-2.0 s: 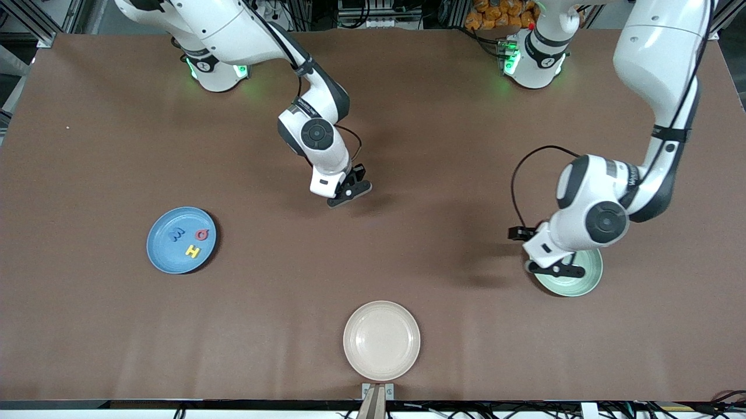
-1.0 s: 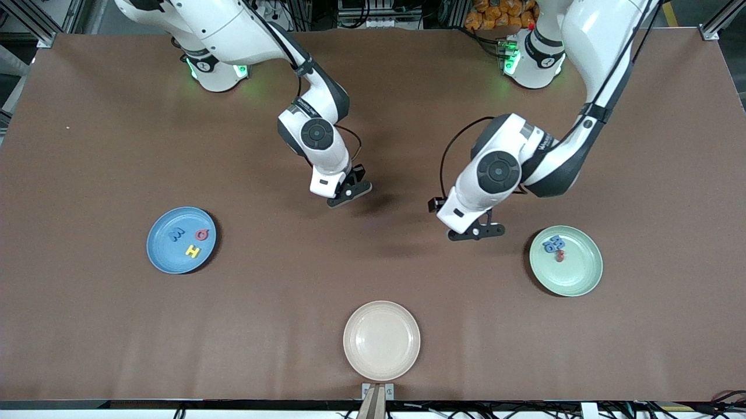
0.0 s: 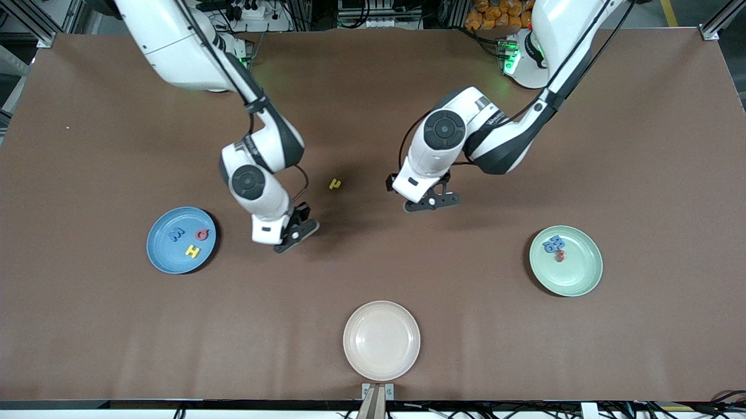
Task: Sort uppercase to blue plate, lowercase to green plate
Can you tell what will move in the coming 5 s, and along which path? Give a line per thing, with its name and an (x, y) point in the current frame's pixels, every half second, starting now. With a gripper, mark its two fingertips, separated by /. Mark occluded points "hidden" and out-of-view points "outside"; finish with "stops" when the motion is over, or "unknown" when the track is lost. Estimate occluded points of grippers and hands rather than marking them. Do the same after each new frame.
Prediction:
robot's left gripper: (396, 190)/(428, 185) (366, 181)/(397, 186) (337, 178)/(366, 187) (338, 184)/(362, 192) (332, 178)/(353, 186) (330, 179)/(351, 187) (330, 179)/(350, 187) (331, 182)/(346, 188) (334, 186)/(341, 188) (367, 206)/(376, 207) (472, 196)/(483, 198)
robot's right gripper: (290, 233)/(298, 227) (238, 250)/(245, 243) (190, 252)/(196, 244) (191, 234)/(196, 227) (189, 230)/(194, 222) (182, 241)/(197, 224) (161, 252)/(184, 242) (119, 233)/(155, 227) (73, 199)/(120, 194) (38, 187)/(89, 187) (9, 177)/(59, 181)

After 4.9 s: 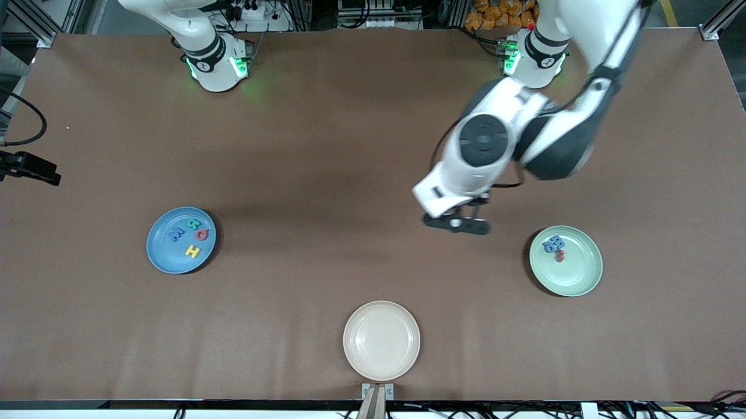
robot's left gripper: (438, 203)/(449, 204) (539, 194)/(550, 197) (573, 214)/(583, 217) (568, 224)/(579, 228) (570, 230)/(585, 236) (576, 211)/(617, 226) (625, 198)/(677, 211) (645, 182)/(700, 189) (648, 170)/(700, 165) (646, 153)/(695, 146) (643, 139)/(691, 130)
robot's right gripper: (7, 177)/(58, 181) (2, 173)/(54, 179) (23, 173)/(74, 177) (15, 170)/(68, 173) (19, 178)/(71, 182) (21, 183)/(72, 186) stops

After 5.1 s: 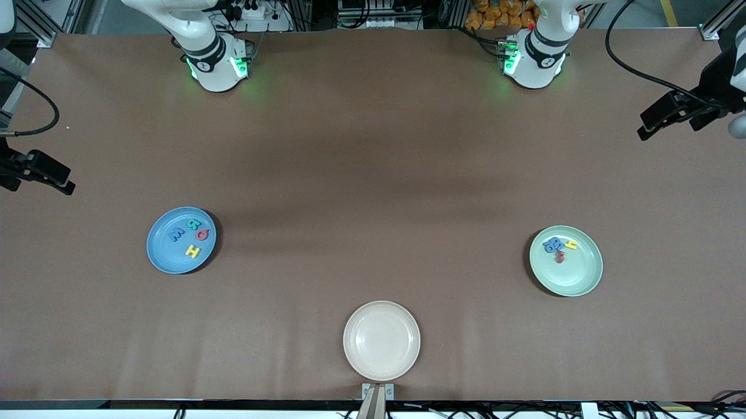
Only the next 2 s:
robot's left gripper: (641, 138)/(689, 128) (633, 132)/(681, 123) (662, 134)/(709, 123) (658, 137)/(706, 127) (658, 133)/(710, 129)

